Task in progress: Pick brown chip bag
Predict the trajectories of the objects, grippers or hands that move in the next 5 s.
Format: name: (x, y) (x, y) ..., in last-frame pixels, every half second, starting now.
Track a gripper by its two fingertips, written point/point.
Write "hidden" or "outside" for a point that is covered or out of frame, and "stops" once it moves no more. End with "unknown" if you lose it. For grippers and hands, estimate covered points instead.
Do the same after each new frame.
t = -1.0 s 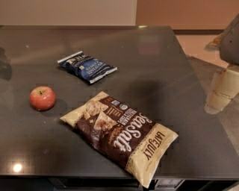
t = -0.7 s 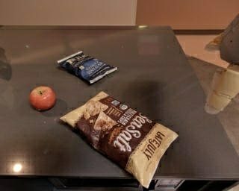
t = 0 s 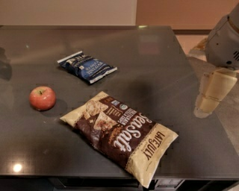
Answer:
brown chip bag: (120, 133) (120, 133) (120, 133) (120, 133) (120, 133) (120, 133) (120, 132) (121, 130) (121, 126) (125, 118) (129, 107)
robot gripper: (201, 116)/(189, 53) (181, 130)/(168, 67) (162, 144)/(147, 80) (146, 158)/(130, 93) (138, 170)/(122, 104) (133, 173)/(120, 114) (128, 158)/(122, 127) (125, 147)/(124, 135) (126, 141)/(125, 135) (131, 129)/(130, 123) (141, 109)/(139, 104)

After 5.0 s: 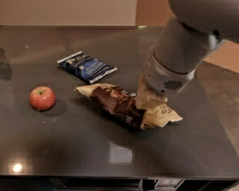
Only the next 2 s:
brown chip bag: (129, 107) (136, 95) (143, 85) (143, 76) (142, 64)
robot gripper: (141, 109)/(139, 104) (148, 88)/(146, 84) (151, 72)/(149, 68) (152, 58)/(149, 54) (153, 43)/(150, 39)

